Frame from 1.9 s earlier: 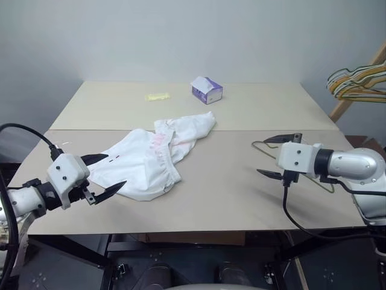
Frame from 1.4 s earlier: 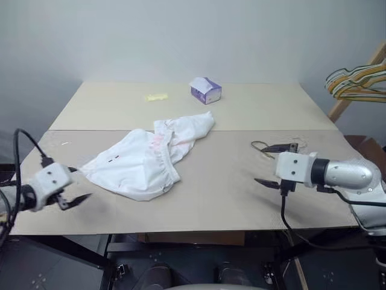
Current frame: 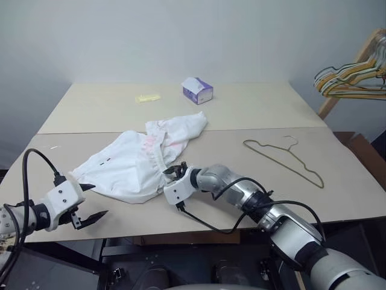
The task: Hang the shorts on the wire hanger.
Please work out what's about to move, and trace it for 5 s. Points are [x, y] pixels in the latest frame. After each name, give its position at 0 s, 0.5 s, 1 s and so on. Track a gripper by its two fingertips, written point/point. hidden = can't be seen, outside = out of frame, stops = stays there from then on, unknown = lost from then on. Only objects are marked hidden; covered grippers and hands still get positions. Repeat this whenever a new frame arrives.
white shorts: [144, 158] [155, 163] [169, 170] [168, 170] [168, 170] [170, 173] [169, 118] [157, 87] [167, 156] [165, 167] [164, 173]
green wire hanger: [286, 159] [283, 158] [280, 156] [279, 155] [279, 155] [279, 155] [281, 155] [270, 152] [274, 153] [279, 155] [279, 155]
left gripper: [96, 186]/[109, 211] [101, 188]/[111, 213] [107, 190]/[114, 216] [119, 196]/[119, 216] [119, 202]/[120, 209] [109, 210]/[109, 214] [111, 90]/[113, 93] [87, 77]/[88, 80] [95, 204]/[95, 207] [97, 221]/[96, 229] [103, 205]/[101, 233]
right gripper: [163, 172]/[166, 184] [187, 177]/[190, 184] [217, 179]/[218, 184] [215, 177]/[216, 182] [217, 178]/[218, 183] [227, 196]/[228, 199] [220, 91]/[220, 95] [227, 96]/[227, 100] [221, 171]/[222, 174] [226, 182]/[229, 188] [242, 176]/[251, 195]

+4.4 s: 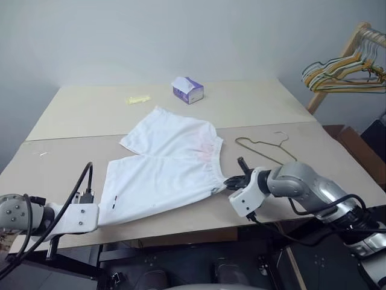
white shorts: [165, 166] [164, 173] [166, 173] [158, 168] [154, 162] [160, 159] [161, 161] [163, 163] [164, 168] [162, 170] [157, 171]
green wire hanger: [279, 155] [279, 155] [281, 156] [280, 146] [288, 134] [296, 137] [293, 133] [276, 112] [234, 84] [203, 86] [198, 89]
left gripper: [96, 222]/[97, 225] [97, 218]/[93, 245] [126, 154]/[134, 182] [142, 132]/[152, 159] [148, 129]/[159, 155] [144, 137]/[154, 163] [145, 130]/[159, 155] [151, 115]/[169, 131] [160, 94]/[183, 95] [166, 83]/[191, 81] [177, 81]/[189, 81]
right gripper: [224, 182]/[225, 185] [233, 184]/[247, 202] [277, 142]/[267, 166] [301, 131]/[286, 152] [298, 125]/[284, 144] [293, 130]/[278, 151] [288, 131]/[281, 140] [269, 117]/[267, 120] [228, 100]/[225, 102] [198, 106]/[195, 108] [193, 108]/[190, 110]

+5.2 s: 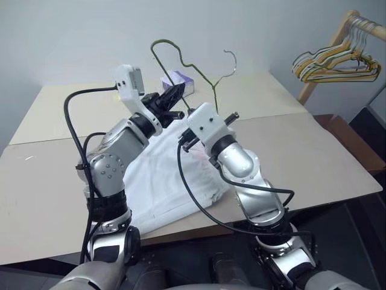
white shorts: [156, 172] [156, 172] [155, 175] [154, 177] [155, 176] [155, 176] [155, 176] [152, 178] [151, 178] [155, 177] [157, 176]
green wire hanger: [197, 89] [198, 89] [168, 84] [145, 72] [149, 76] [156, 76] [166, 60] [216, 105] [261, 172] [253, 170] [245, 165]
left gripper: [183, 83]/[186, 83] [184, 83]/[187, 84] [149, 79]/[151, 81] [115, 65]/[117, 67] [118, 68]/[121, 70] [127, 75]/[130, 78] [146, 91]/[149, 102] [157, 126]/[165, 145] [167, 153]/[175, 176] [168, 159]/[176, 183] [166, 161]/[175, 185]
right gripper: [192, 108]/[189, 110] [191, 103]/[179, 120] [205, 124]/[193, 141] [202, 152]/[198, 167] [186, 152]/[182, 165] [182, 149]/[180, 153] [181, 144]/[180, 146] [220, 169]/[219, 172] [265, 212]/[264, 215] [260, 207]/[259, 210] [254, 202]/[254, 205]

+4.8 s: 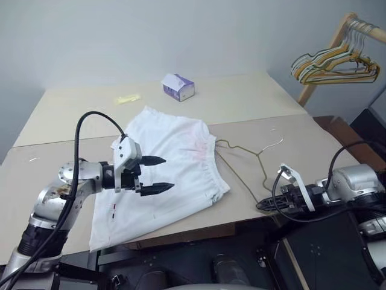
white shorts: [157, 176] [157, 175] [159, 174] [163, 173] [162, 172] [157, 177] [153, 182] [150, 184] [147, 185] [143, 184] [141, 183]
green wire hanger: [248, 167] [240, 161] [230, 156] [222, 145] [212, 132] [195, 129] [179, 138] [174, 141] [170, 141] [166, 132] [163, 122]
left gripper: [166, 161]/[175, 184] [165, 162]/[174, 186] [165, 164]/[174, 187] [166, 166]/[176, 189] [170, 166]/[179, 191] [152, 110]/[164, 137] [149, 118]/[150, 146] [149, 135]/[149, 149] [147, 143]/[150, 146] [143, 133]/[145, 136] [139, 125]/[141, 127]
right gripper: [256, 204]/[256, 207] [252, 199]/[251, 201] [246, 193]/[245, 196] [239, 181]/[238, 183] [236, 166]/[235, 169] [228, 152]/[227, 155] [219, 154]/[218, 157] [215, 156]/[214, 159] [213, 154]/[211, 158] [226, 133]/[218, 148] [223, 149]/[210, 164]

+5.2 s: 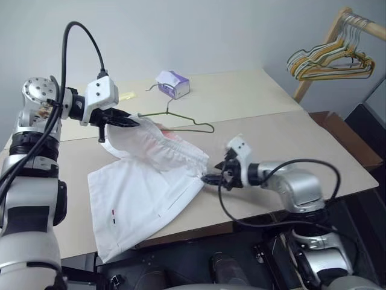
white shorts: [141, 183] [142, 182] [152, 181] [170, 174] [181, 166] [184, 166] [185, 167] [185, 167] [183, 168] [192, 164] [234, 151]
green wire hanger: [162, 119] [162, 118] [160, 124] [161, 127] [167, 126] [170, 124] [171, 124] [173, 127] [177, 126] [204, 110] [282, 110]
left gripper: [138, 123]/[141, 125] [137, 121]/[140, 123] [134, 127]/[136, 130] [135, 130]/[137, 132] [139, 127]/[141, 128] [141, 125]/[144, 127] [142, 124]/[145, 126] [144, 127]/[147, 129] [144, 112]/[147, 134] [144, 88]/[154, 118] [166, 100]/[177, 129]
right gripper: [214, 167]/[201, 179] [200, 167]/[197, 169] [211, 157]/[210, 159] [218, 140]/[217, 142] [213, 124]/[212, 127] [206, 126]/[205, 129] [209, 125]/[201, 142] [205, 134]/[200, 140] [205, 140]/[203, 143] [228, 137]/[226, 140] [278, 143]/[276, 146]

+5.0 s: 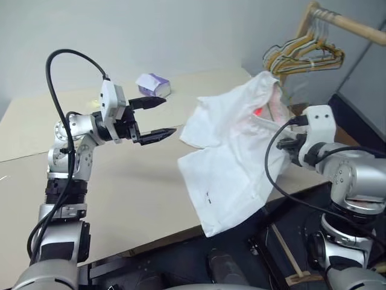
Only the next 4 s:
white shorts: [234, 151] [305, 136] [320, 131] [329, 133] [331, 138] [332, 143] [334, 150] [347, 163] [369, 190]
green wire hanger: [282, 110] [358, 95] [372, 92] [382, 96] [383, 102] [384, 106] hidden hidden hidden
left gripper: [166, 100]/[177, 129] [172, 93]/[185, 121] [174, 100]/[186, 128] [175, 105]/[187, 133] [173, 103]/[186, 132] [173, 101]/[185, 131] [171, 101]/[184, 131] [142, 109]/[159, 135] [125, 127]/[145, 149]
right gripper: [278, 143]/[276, 146] [337, 129]/[335, 132] [358, 121]/[356, 124] [368, 119]/[366, 122] [368, 122]/[366, 125] [374, 113]/[360, 121] [383, 80]/[363, 86] [313, 69]/[286, 86] [258, 93]/[237, 115]

